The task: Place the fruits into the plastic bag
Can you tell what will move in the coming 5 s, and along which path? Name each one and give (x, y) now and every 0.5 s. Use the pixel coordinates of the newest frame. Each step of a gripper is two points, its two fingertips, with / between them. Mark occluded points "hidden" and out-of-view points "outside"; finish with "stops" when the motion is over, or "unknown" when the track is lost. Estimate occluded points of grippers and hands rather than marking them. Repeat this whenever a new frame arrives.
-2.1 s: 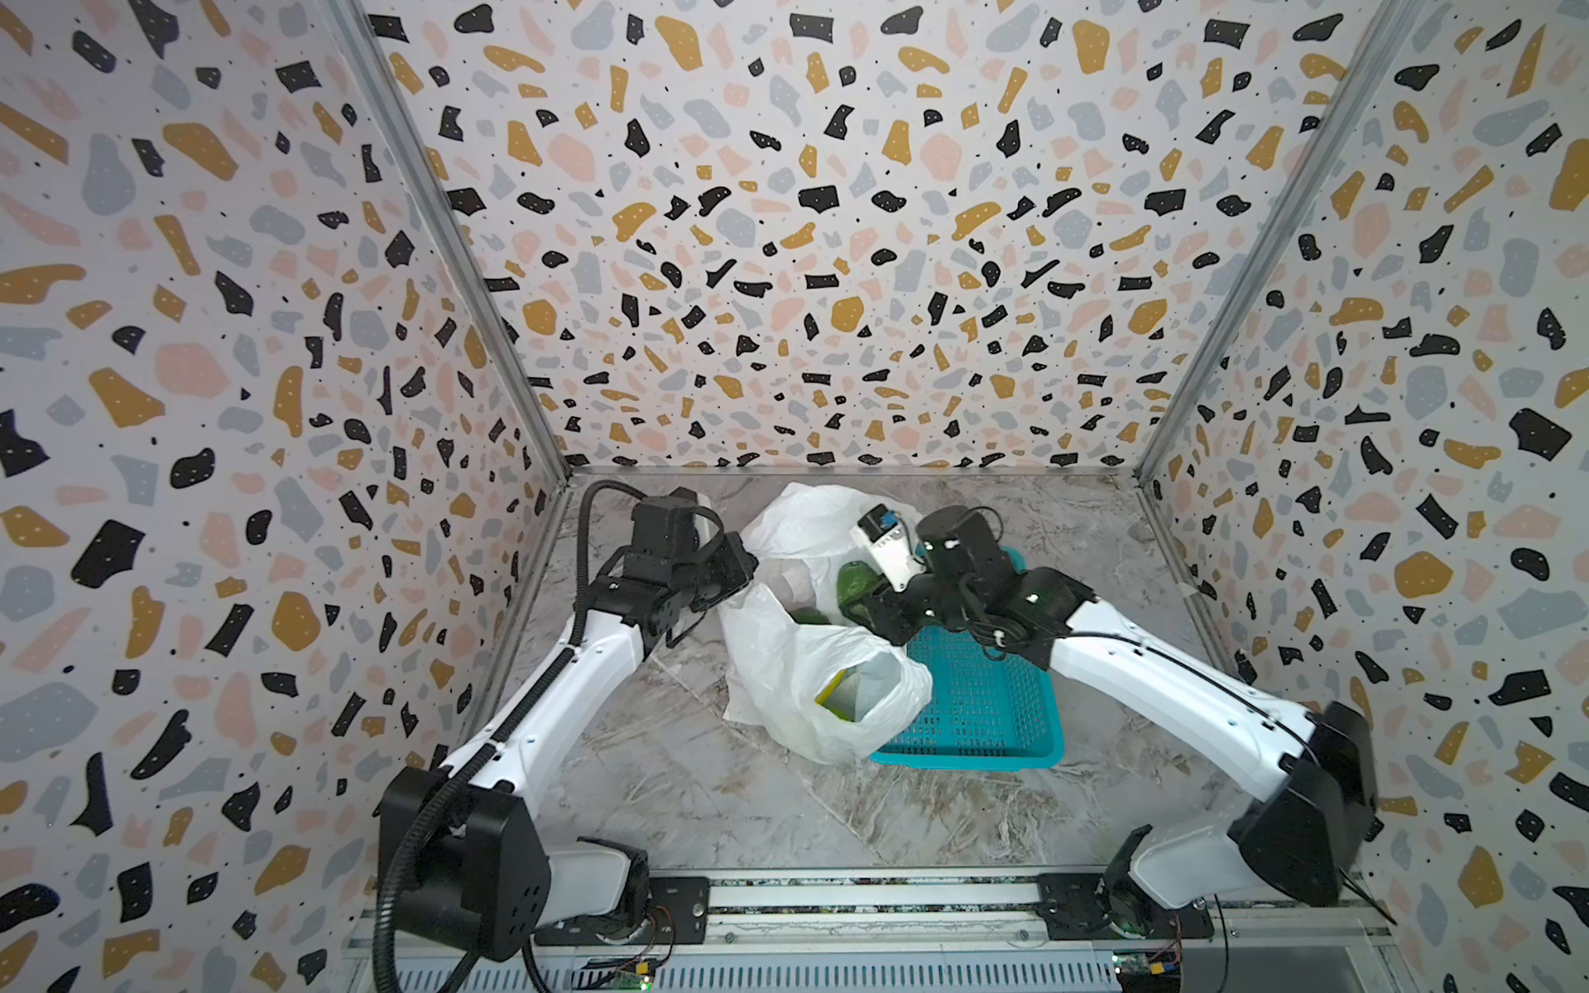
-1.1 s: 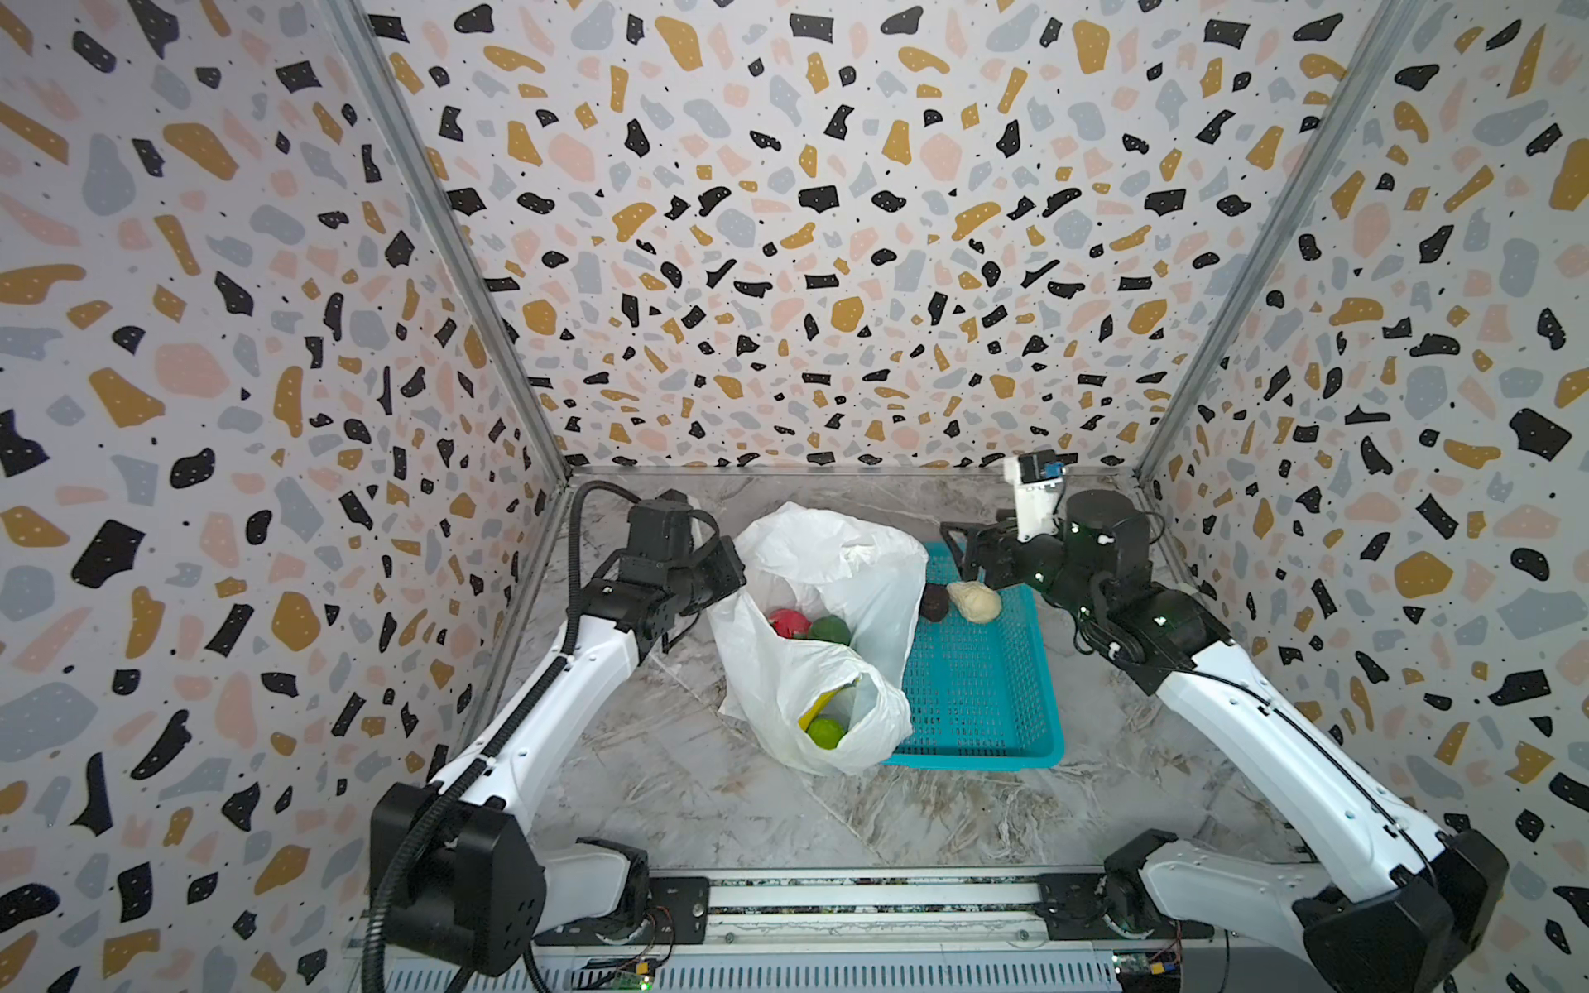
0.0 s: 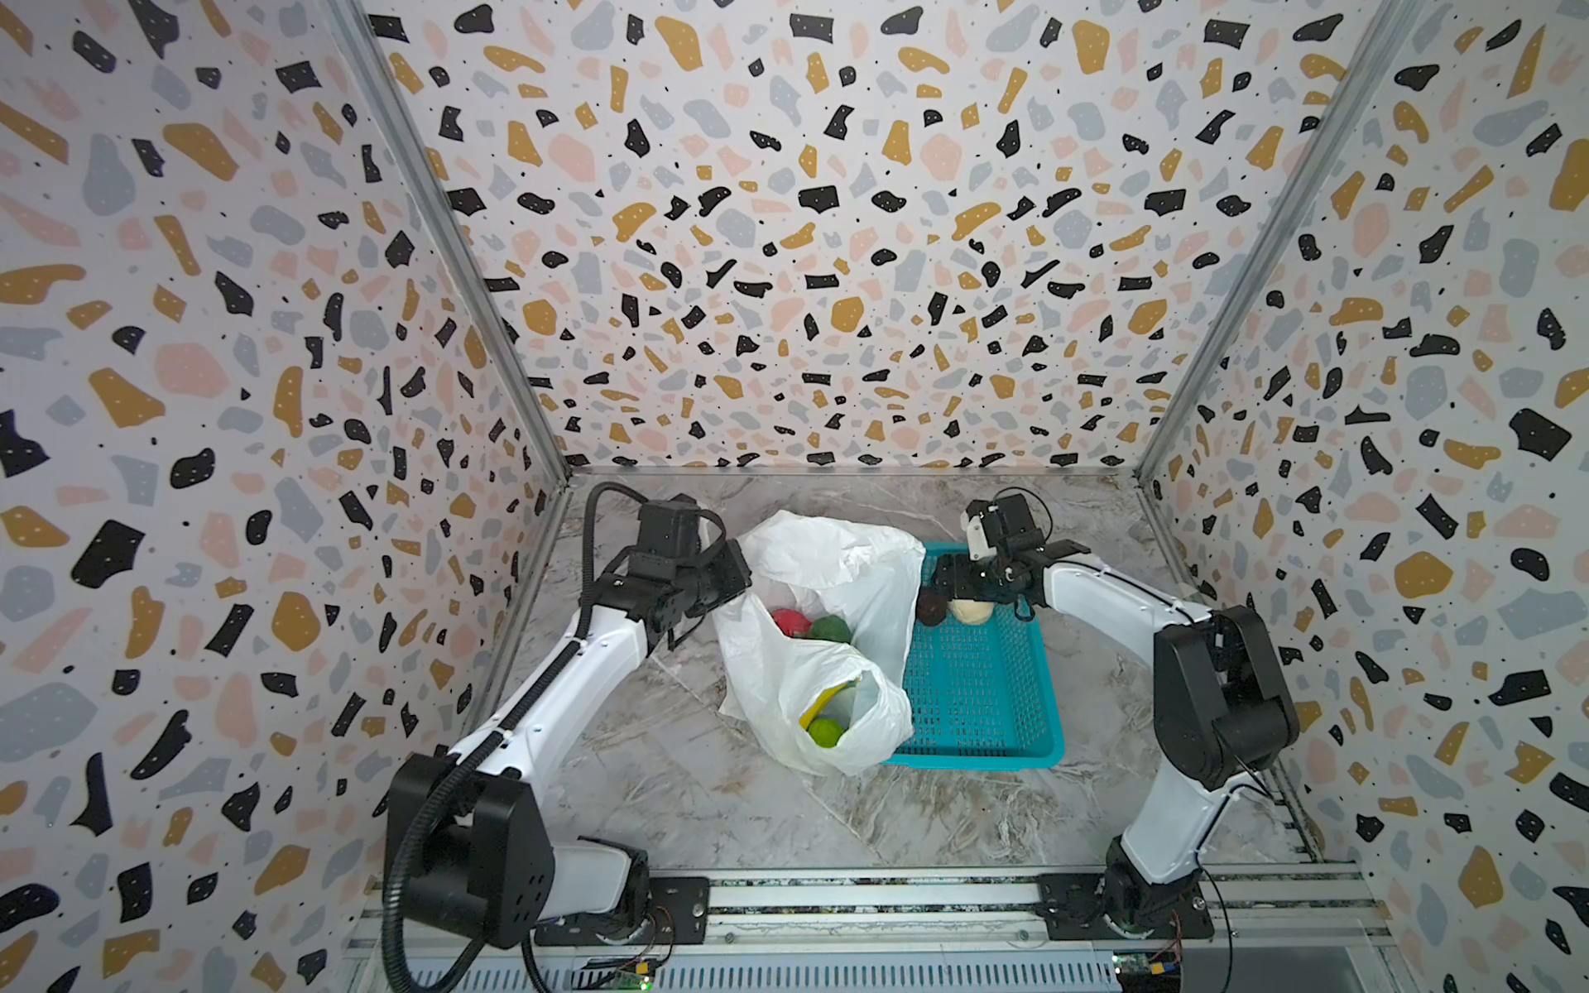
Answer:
beige pear: (971, 606) (978, 633) (976, 631) (971, 668) (969, 669) (954, 639) (918, 560) hidden hidden hidden hidden
robot's right gripper: (931, 584)/(974, 586) (918, 609)/(960, 611) (938, 597)/(983, 598) (936, 650)/(980, 649) (945, 675)/(988, 673) (931, 621)/(958, 616) (913, 562)/(940, 548) (812, 626)/(835, 605) (814, 603)/(849, 572) (963, 504)/(1011, 507) (923, 598)/(962, 607)

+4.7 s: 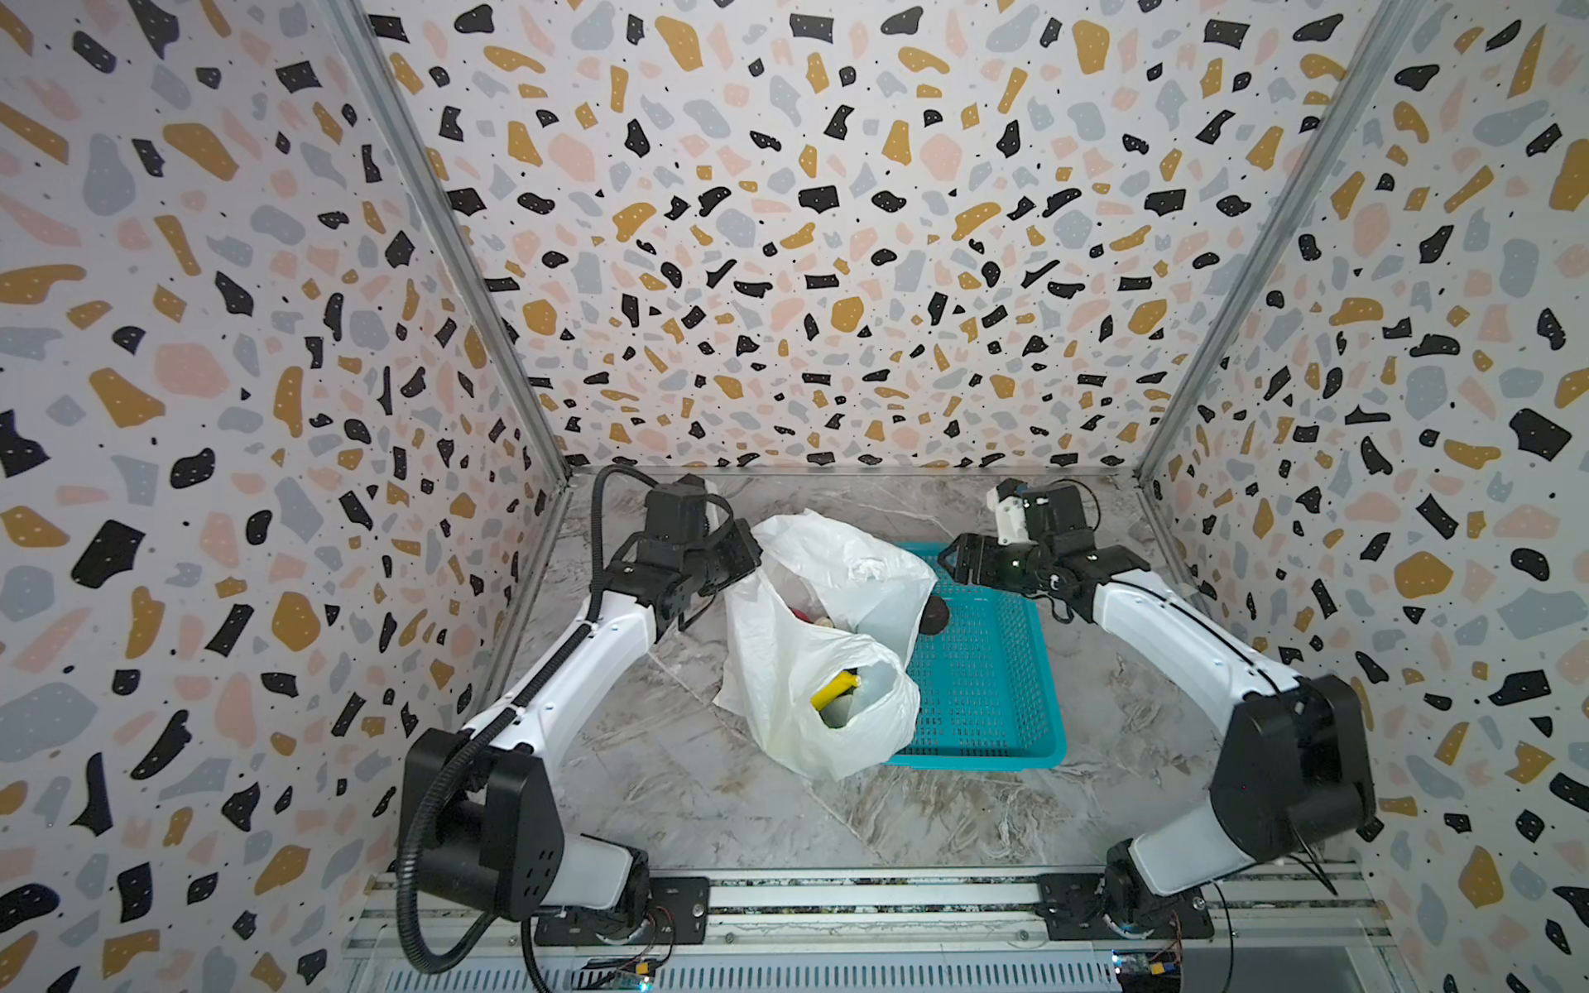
dark purple mangosteen: (929, 613) (933, 609) (942, 595) (934, 546) (852, 569) (828, 606) stops
black avocado: hidden hidden hidden hidden hidden (901, 613) (901, 613) (901, 613) (901, 613) (906, 609) (936, 585)
robot's right gripper: (940, 558)/(982, 565) (915, 612)/(953, 620) (923, 616)/(945, 620) (946, 543)/(970, 544) (806, 616)/(823, 593) (820, 598)/(854, 573) (852, 567)/(891, 542) (943, 497)/(985, 495) (891, 601)/(928, 607) (882, 599)/(914, 602) (908, 599)/(927, 601)

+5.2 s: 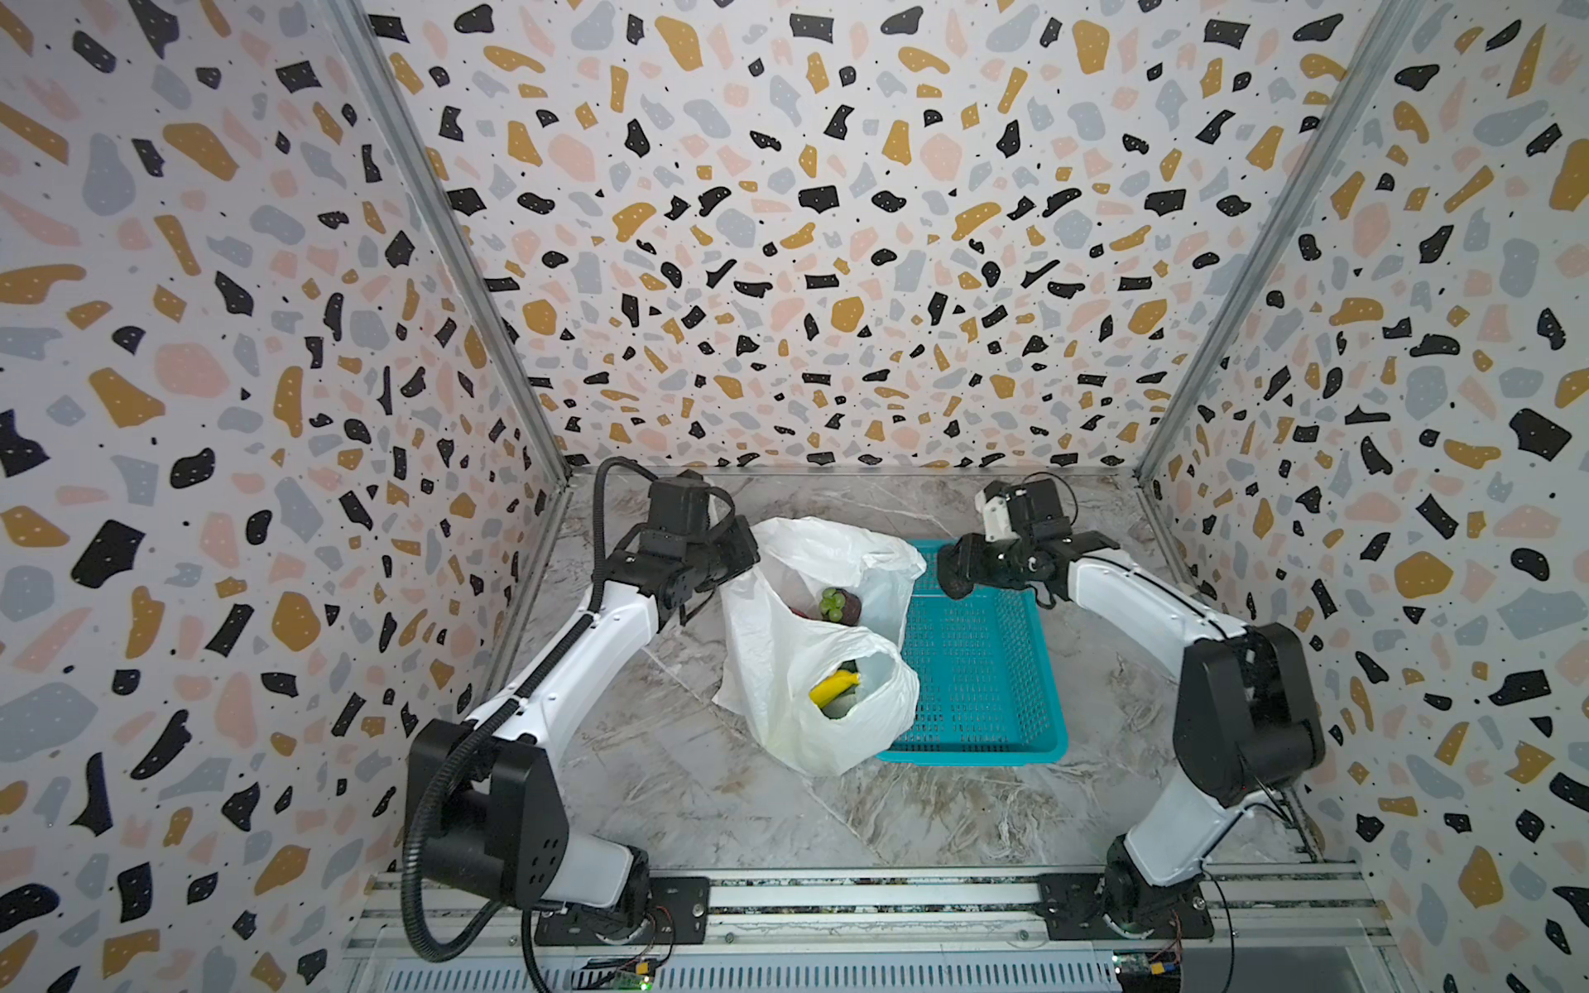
white plastic bag: (819, 643) (819, 643) (817, 643) (813, 645) (811, 644) (806, 629) (797, 589) (804, 564) (832, 554) (847, 561) (857, 559)
black avocado: (953, 571) (852, 551) hidden hidden hidden hidden hidden hidden hidden hidden hidden
robot's left gripper: (755, 539)/(755, 539) (757, 539)/(757, 539) (754, 536)/(754, 536) (751, 536)/(751, 536) (752, 538)/(752, 538) (752, 538)/(752, 538) (747, 510)/(747, 510) (757, 440)/(757, 440) (769, 480)/(769, 480) (686, 485)/(722, 455) (637, 564)/(672, 525)
robot's right gripper: (943, 562)/(963, 566) (844, 548)/(859, 538) (792, 594)/(817, 572) (855, 598)/(886, 570) (857, 684)/(878, 653) (836, 599)/(837, 599) (794, 467)/(795, 466) (854, 432)/(855, 431) (871, 443)/(872, 442) (945, 468)/(978, 470) (991, 500)/(1021, 515)

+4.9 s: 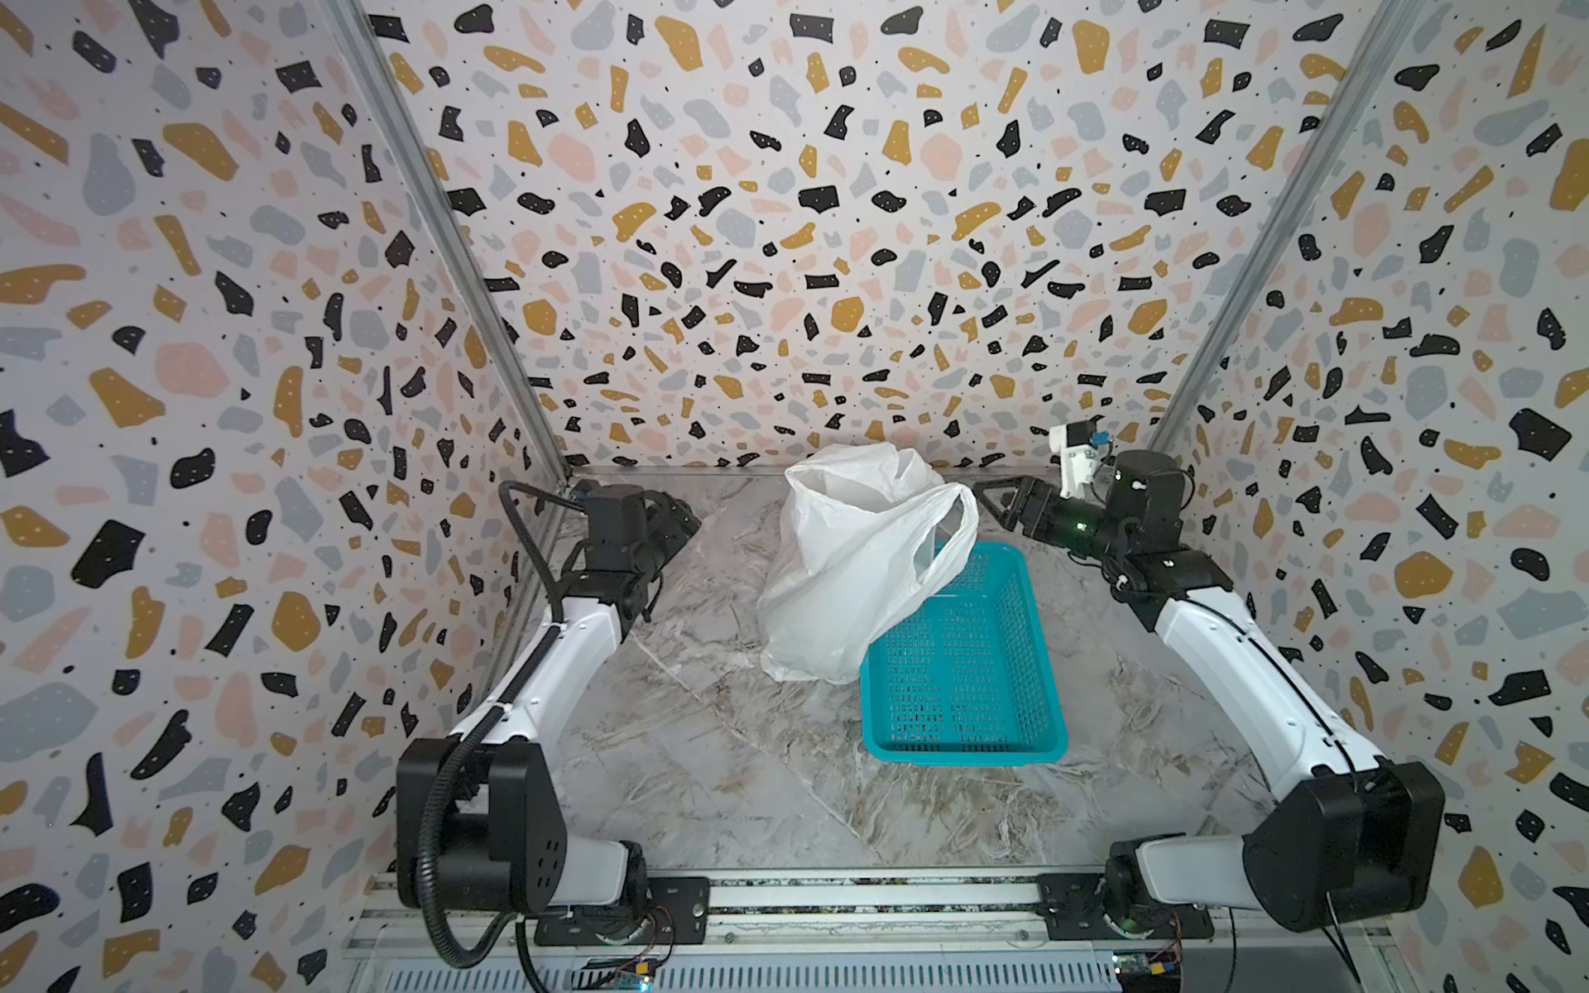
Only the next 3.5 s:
teal plastic basket: (958, 653) (954, 643) (941, 614) (933, 575) stops
robot's left gripper: (645, 539)/(680, 502) (633, 600)/(669, 562) (630, 602)/(667, 564) (633, 603)/(671, 566) (595, 616)/(642, 574) (548, 636)/(602, 599) (565, 637)/(625, 606) (600, 633)/(663, 616)
robot's right gripper: (977, 486)/(1003, 497) (1005, 576)/(1036, 595) (1006, 598)/(1011, 602) (979, 518)/(1001, 531) (1068, 549)/(1125, 577) (1059, 602)/(1122, 616) stops

